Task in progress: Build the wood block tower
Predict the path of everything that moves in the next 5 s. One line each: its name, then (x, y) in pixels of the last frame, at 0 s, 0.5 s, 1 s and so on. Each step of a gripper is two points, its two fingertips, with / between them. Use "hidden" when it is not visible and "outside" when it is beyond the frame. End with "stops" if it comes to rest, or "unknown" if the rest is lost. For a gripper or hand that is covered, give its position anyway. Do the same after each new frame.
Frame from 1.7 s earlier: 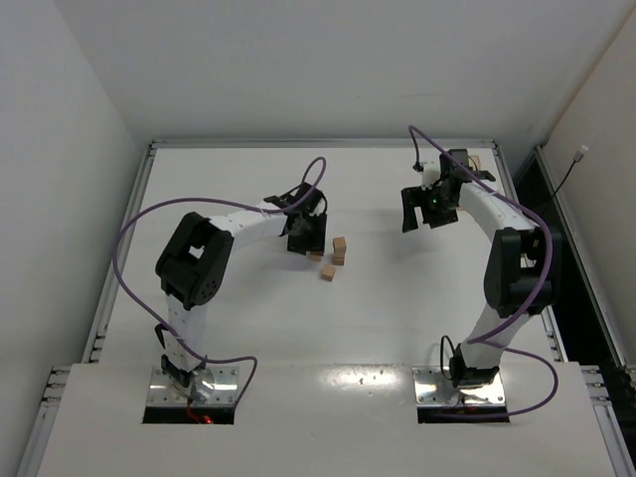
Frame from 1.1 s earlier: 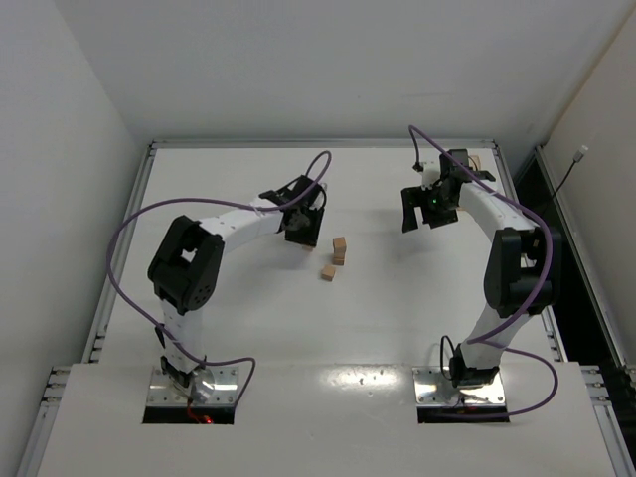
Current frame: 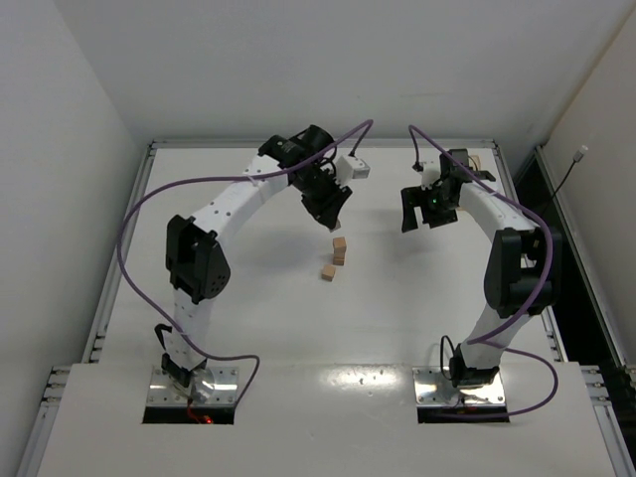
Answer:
small wooden cube: (334, 225) (340, 234) stops
robot's left gripper: (332, 221)/(335, 227) (340, 234)/(343, 239) (342, 235)/(345, 240) (342, 238)/(346, 244) (342, 237)/(346, 243) (341, 236)/(344, 241) (340, 235)/(343, 240) (340, 235)/(344, 240) (339, 236)/(343, 241) (334, 230)/(347, 249) (316, 210)/(337, 234)

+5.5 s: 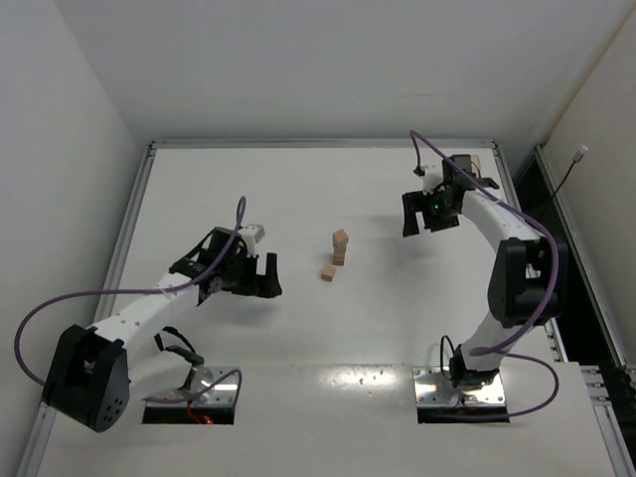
robot's left gripper: (254, 286)/(282, 291) (258, 268)/(287, 268) (291, 274)/(308, 279) (302, 270)/(322, 276) (316, 263)/(335, 270) (324, 267)/(341, 274) (326, 268)/(342, 274) (329, 268)/(335, 270) (316, 272)/(322, 275) (288, 261)/(295, 262) (291, 241)/(297, 243)
robot's right gripper: (405, 234)/(427, 229) (397, 251)/(417, 245) (398, 250)/(419, 243) (399, 248)/(420, 241) (401, 247)/(422, 241) (403, 247)/(424, 240) stops

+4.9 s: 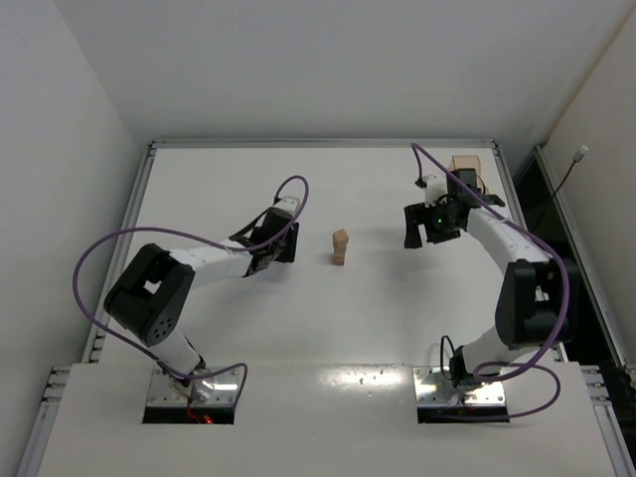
small wooden cube: hidden hidden (295, 252) hidden hidden hidden hidden (314, 211) (326, 222) (333, 229) (336, 230)
robot's left gripper: (287, 249)/(293, 250) (296, 235)/(302, 237) (295, 245)/(301, 247) (293, 245)/(303, 248) (292, 245)/(304, 249) (292, 248)/(298, 250) (296, 237)/(302, 240) (312, 206)/(317, 211) (322, 217)/(326, 222) (335, 228)/(338, 233) (338, 231)/(342, 236)

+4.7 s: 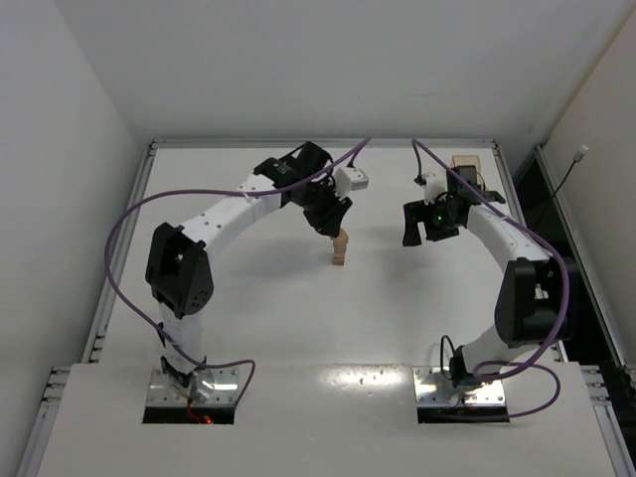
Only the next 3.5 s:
robot's left gripper: (335, 229)/(339, 235) (340, 231)/(343, 236) (341, 229)/(344, 235) (340, 230)/(343, 235) (341, 229)/(344, 235) (339, 227)/(347, 237) (331, 199)/(348, 220) (247, 203)/(277, 212)

